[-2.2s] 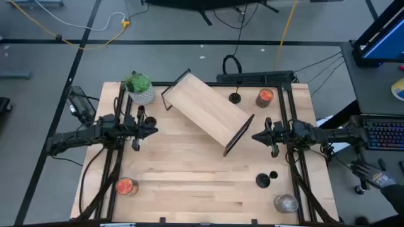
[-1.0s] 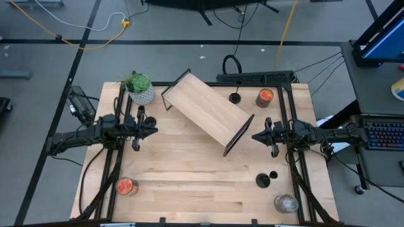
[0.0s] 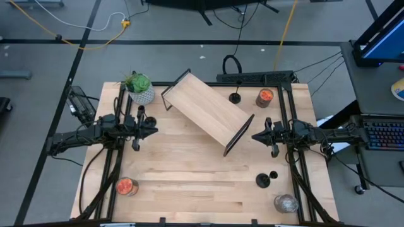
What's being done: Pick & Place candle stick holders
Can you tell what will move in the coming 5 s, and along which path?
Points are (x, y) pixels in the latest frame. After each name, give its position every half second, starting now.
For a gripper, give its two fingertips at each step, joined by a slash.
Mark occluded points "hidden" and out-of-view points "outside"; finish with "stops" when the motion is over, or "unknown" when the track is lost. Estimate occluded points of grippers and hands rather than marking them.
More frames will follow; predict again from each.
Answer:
robot's left gripper: (158, 130)/(157, 131) (158, 130)/(157, 131) (158, 129)/(157, 130) (145, 114)/(144, 115) (148, 114)/(147, 114) (153, 114)/(154, 114) (139, 109)/(140, 109) (139, 110)/(140, 110) (138, 110)/(139, 111) (135, 107)/(141, 108) (133, 111)/(140, 110)

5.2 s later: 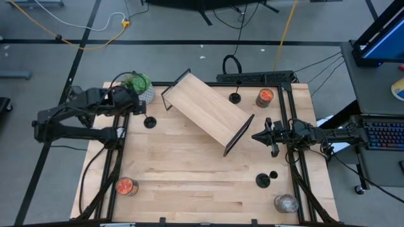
black candlestick holder: (146, 117) (146, 117) (146, 117) (146, 117) (146, 116) (142, 117) (146, 121) (158, 123) (169, 124) (181, 125) (181, 109)
robot's left gripper: (132, 109)/(140, 108) (133, 109)/(141, 108) (135, 109)/(143, 110) (136, 110)/(140, 111) (138, 110)/(139, 110) (138, 114)/(138, 114) (139, 115)/(139, 116) (146, 119)/(146, 119) (157, 119)/(157, 119) (171, 114)/(171, 114) (175, 101)/(176, 101)

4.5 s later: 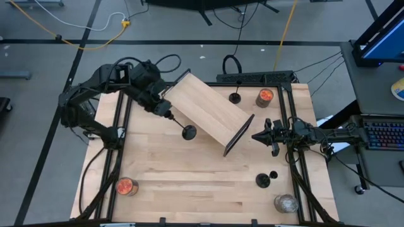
black candlestick holder: (181, 125) (181, 109) (182, 93) (181, 92) (182, 92) (185, 94) (192, 99) (198, 104) (203, 108) (206, 112) (208, 113)
robot's left gripper: (171, 114)/(171, 114) (175, 101)/(176, 101) (173, 86)/(173, 86) (172, 84)/(172, 84) (172, 84)/(173, 85) (176, 85)/(177, 86) (179, 89)/(179, 89) (184, 95)/(185, 95) (192, 101)/(192, 101) (197, 103)/(198, 103) (198, 103)/(198, 104)
robot's right gripper: (251, 138)/(251, 138) (251, 138)/(251, 138) (251, 138)/(251, 138) (253, 135)/(253, 135) (262, 124)/(262, 124) (256, 113)/(256, 113) (232, 108)/(232, 108) (208, 105)/(209, 100) (197, 104)/(199, 93) (197, 107)/(199, 97) (198, 107)/(198, 102)

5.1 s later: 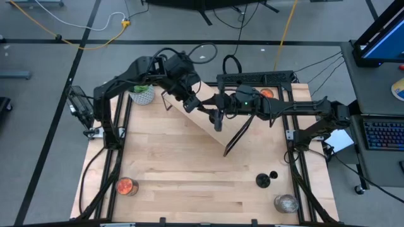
black candlestick holder: (208, 113) (208, 112) (208, 112) (210, 109) (220, 107) (229, 106) (237, 106) (238, 109) (239, 110) stops
robot's left gripper: (199, 104)/(199, 104) (200, 105)/(200, 105) (198, 101)/(200, 104) (193, 93)/(197, 98) (175, 81)/(181, 88) (177, 84)/(182, 91) (178, 94)/(182, 101) (171, 99)/(174, 105) stops
robot's right gripper: (198, 107)/(198, 103) (198, 106)/(198, 105) (198, 106)/(198, 105) (199, 104)/(199, 103) (202, 96)/(203, 95) (220, 91)/(221, 90) (233, 97)/(234, 96) (234, 100)/(234, 99) stops

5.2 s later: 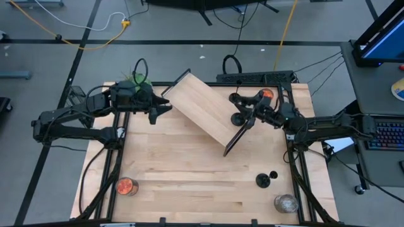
robot's right gripper: (235, 102)/(237, 96) (241, 99)/(244, 91) (248, 96)/(250, 87) (249, 77)/(256, 73) (251, 65)/(257, 63) (243, 68)/(249, 68) (240, 77)/(246, 77) (240, 78)/(246, 78) (238, 79)/(244, 80) (241, 81)/(243, 80) (242, 86)/(242, 86)

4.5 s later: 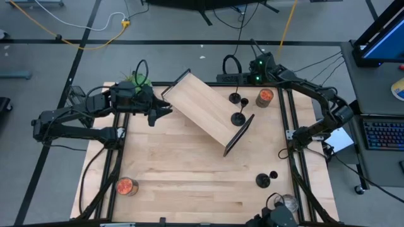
black candlestick holder: (236, 92) (236, 92) (237, 93) (237, 93) (237, 93) (241, 79) (233, 66) (220, 69) (202, 84) (194, 101) (192, 108)
robot's left gripper: (170, 104)/(172, 110) (170, 104)/(172, 110) (170, 104)/(172, 110) (170, 104)/(172, 110) (171, 107)/(173, 113) (171, 107)/(173, 114) (173, 104)/(174, 111) (188, 98)/(189, 107) (189, 93)/(191, 104) (197, 98)/(199, 110) (201, 100)/(203, 111)
robot's right gripper: (241, 81)/(243, 80) (242, 86)/(242, 86) (241, 91)/(243, 90) (244, 91)/(244, 91) (246, 88)/(246, 88) (250, 84)/(250, 84) (246, 67)/(246, 67) (236, 72)/(236, 72) (223, 84)/(223, 84) (210, 99)/(210, 99) (209, 105)/(209, 105)

